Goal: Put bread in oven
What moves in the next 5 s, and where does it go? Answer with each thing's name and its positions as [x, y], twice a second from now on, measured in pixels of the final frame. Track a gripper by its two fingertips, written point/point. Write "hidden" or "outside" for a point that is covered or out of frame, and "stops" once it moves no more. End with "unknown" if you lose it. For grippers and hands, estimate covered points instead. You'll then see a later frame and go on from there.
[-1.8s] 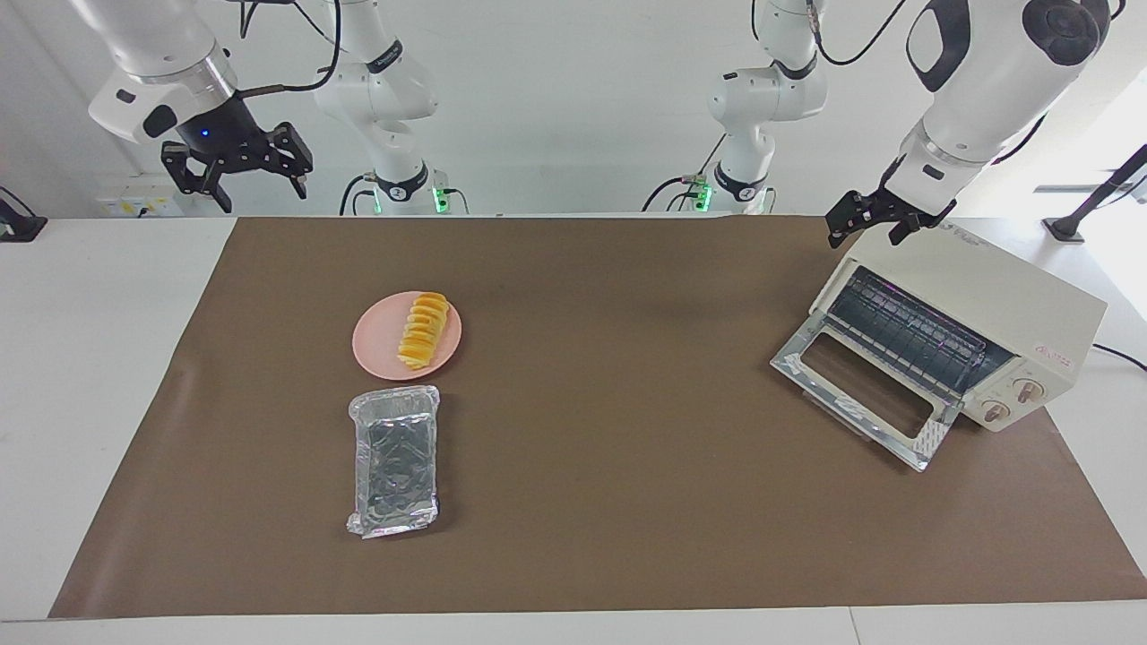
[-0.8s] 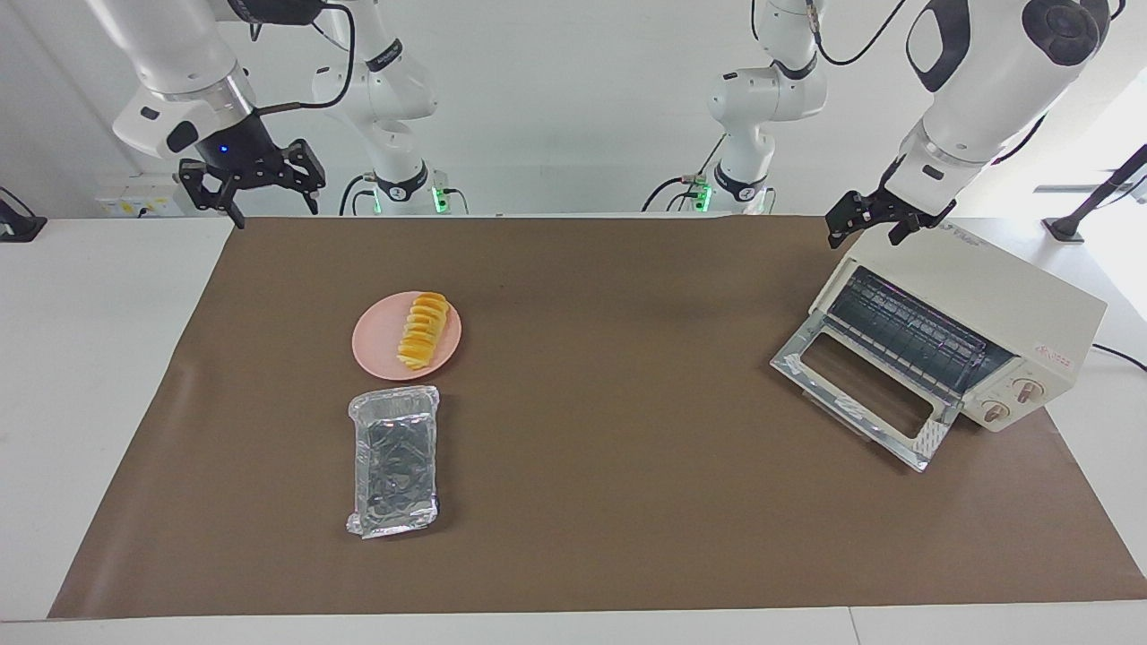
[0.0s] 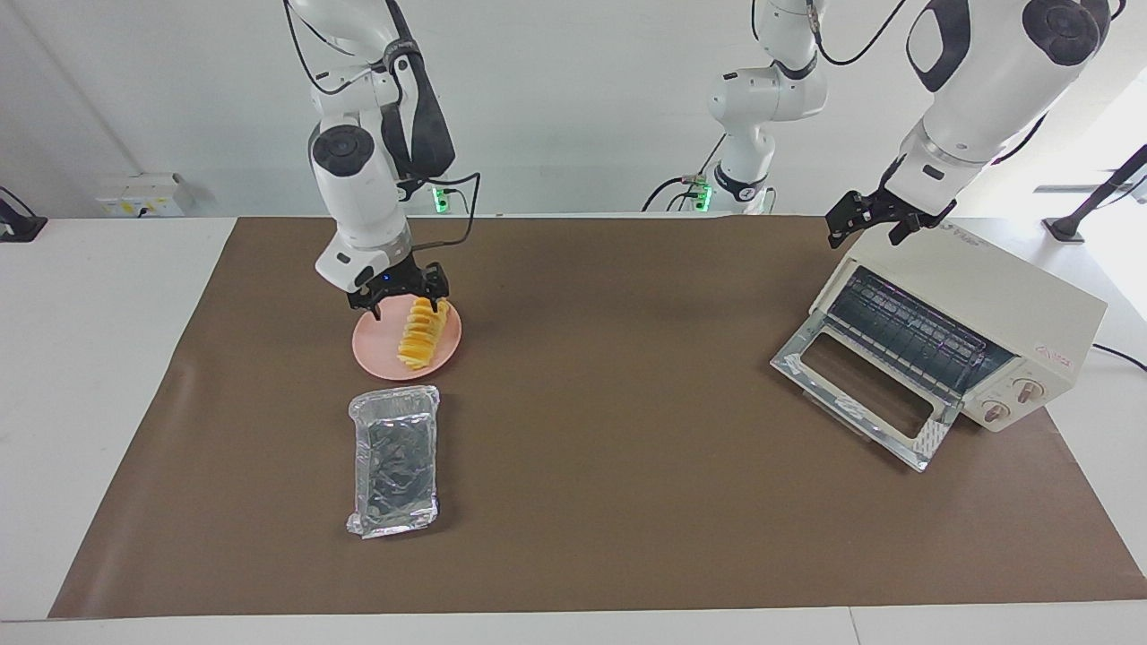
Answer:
yellow ridged bread: [423, 331] [423, 331] [423, 331] [423, 331] [424, 330] [418, 333] [391, 377] [397, 441] [398, 468] [404, 471] [409, 473]
left gripper: [378, 319]/[437, 312] [387, 336]/[442, 330] [394, 348]/[444, 342] [401, 347]/[439, 343] [411, 345]/[427, 343] [403, 348]/[420, 346] [375, 393]/[393, 391] [383, 458]/[401, 455] [382, 486]/[401, 482] [379, 483]/[415, 475] [369, 478]/[423, 465]

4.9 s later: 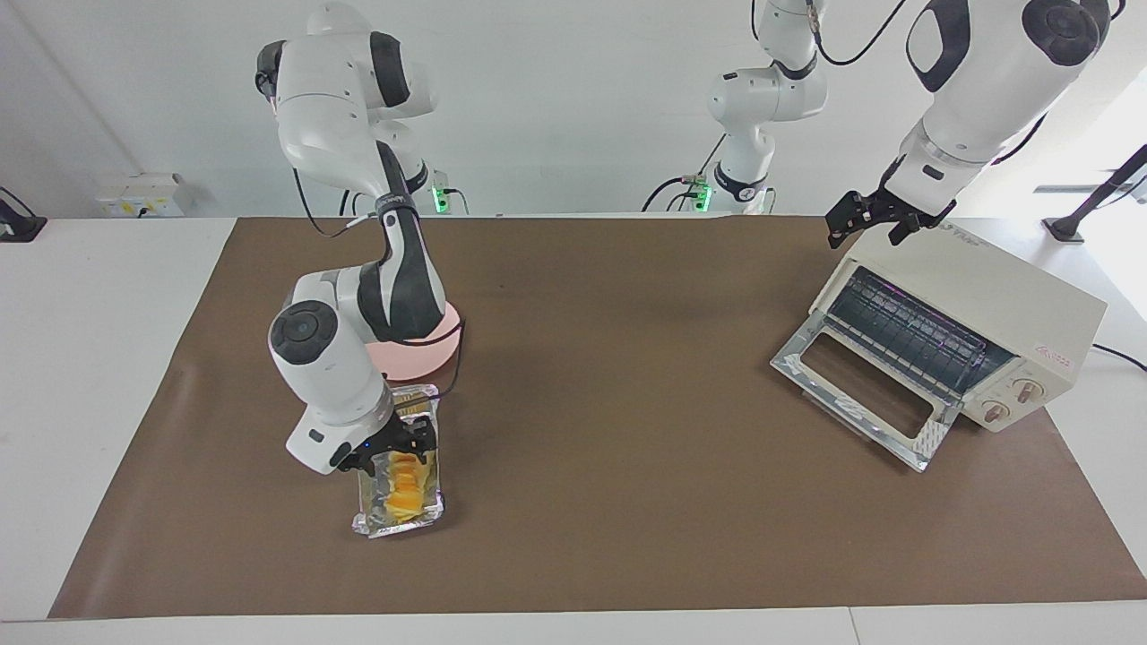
yellow ridged bread: [409, 473] [409, 472] [409, 471] [398, 473] [404, 456] [457, 427] [579, 386] [648, 373] stops
foil tray: [396, 460] [396, 460] [396, 460] [387, 464] [392, 446] [446, 415] [575, 373] [648, 360] [644, 364] stops
left gripper: [373, 477]/[427, 464] [346, 486]/[403, 472] [321, 495]/[382, 478] [347, 487]/[363, 483] [356, 468]/[365, 466] [407, 436]/[416, 434] [532, 389]/[541, 388] [605, 376]/[612, 374] [602, 379]/[616, 376] [574, 380]/[612, 375] [481, 388]/[544, 379]
right gripper: [833, 247]/[892, 244] [833, 247]/[892, 244] [833, 247]/[892, 244] [833, 247]/[892, 244] [833, 247]/[892, 244] [833, 247]/[892, 244] [833, 247]/[892, 244] [833, 247]/[892, 244] [833, 247]/[892, 244] [830, 249]/[889, 245] [760, 273]/[820, 269]

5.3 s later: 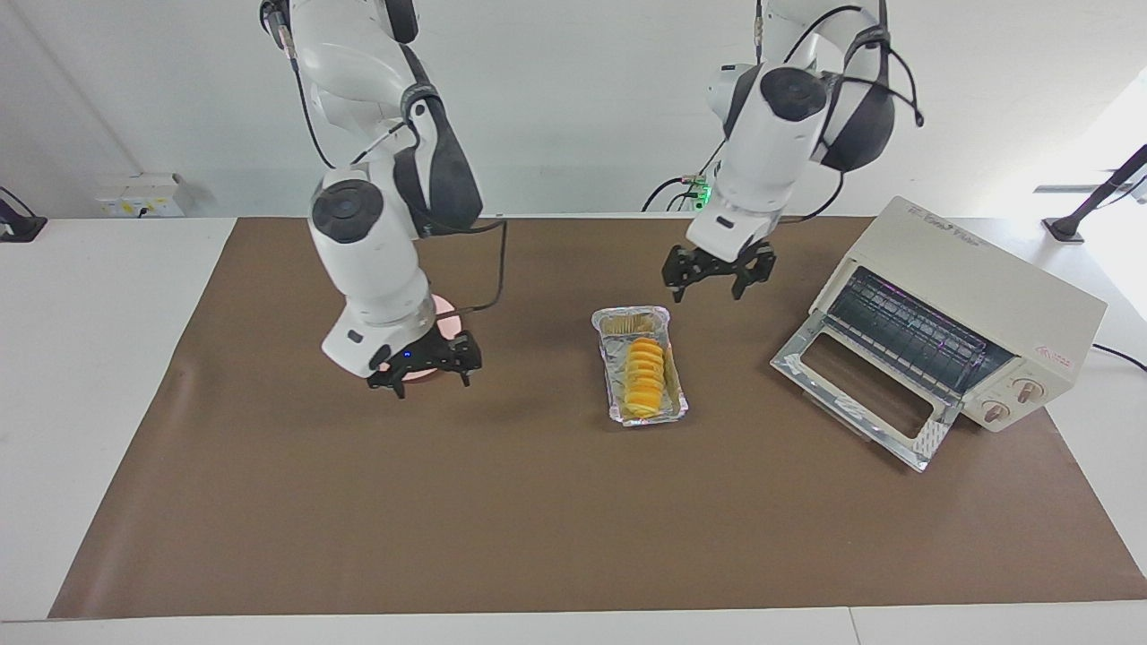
yellow ridged bread: [643, 378] [643, 378] [643, 377] [663, 372] [806, 376] [872, 366] [910, 360] [919, 355] [919, 346] stops
foil tray: [640, 366] [640, 366] [640, 364] [659, 361] [801, 364] [865, 355] [903, 349] [914, 341] stops
left gripper: [401, 398]/[468, 385] [308, 336]/[379, 321] [258, 261]/[329, 246] [236, 224]/[306, 213] stops
right gripper: [677, 301]/[737, 297] [603, 343]/[654, 337] [587, 360]/[613, 354] [615, 358]/[622, 357] [752, 378]/[758, 381] [826, 374]/[831, 378] [864, 366]/[869, 370] [874, 359]/[880, 362] [873, 351]/[878, 355] [872, 347]/[878, 352] [876, 346]/[887, 356]

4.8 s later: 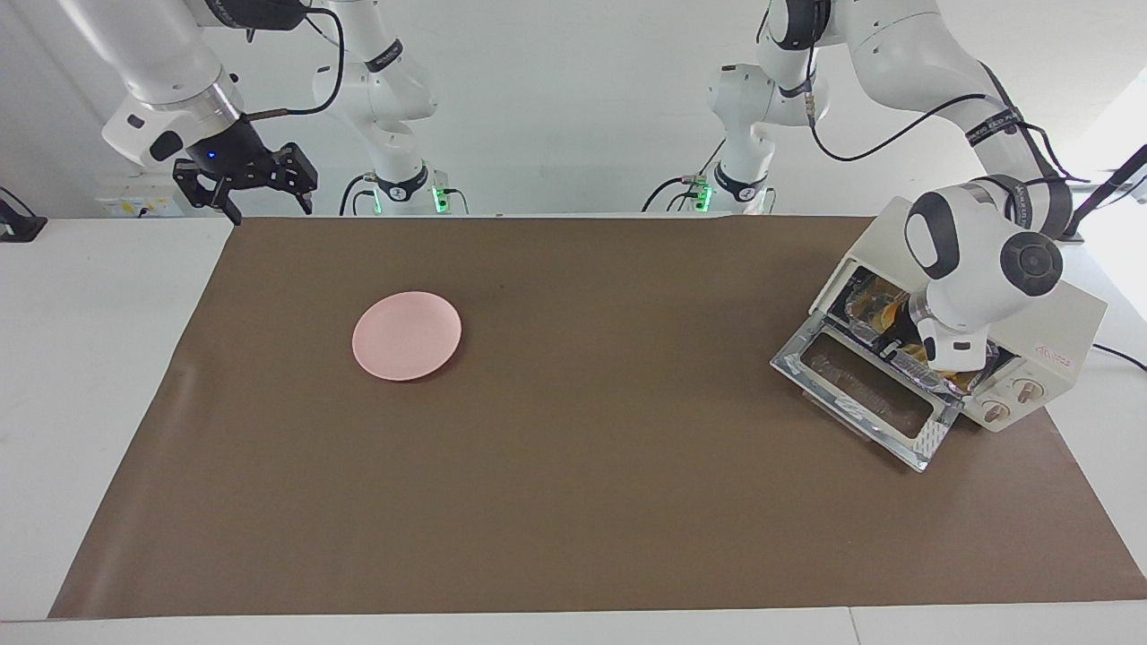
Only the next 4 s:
right gripper: [875, 346]/[885, 355] [878, 347]/[889, 358] [875, 362]/[886, 372] [861, 371]/[872, 380] [857, 361]/[867, 370] [862, 301]/[875, 311] [862, 254]/[909, 253] [850, 240]/[909, 238] [850, 244]/[910, 242]

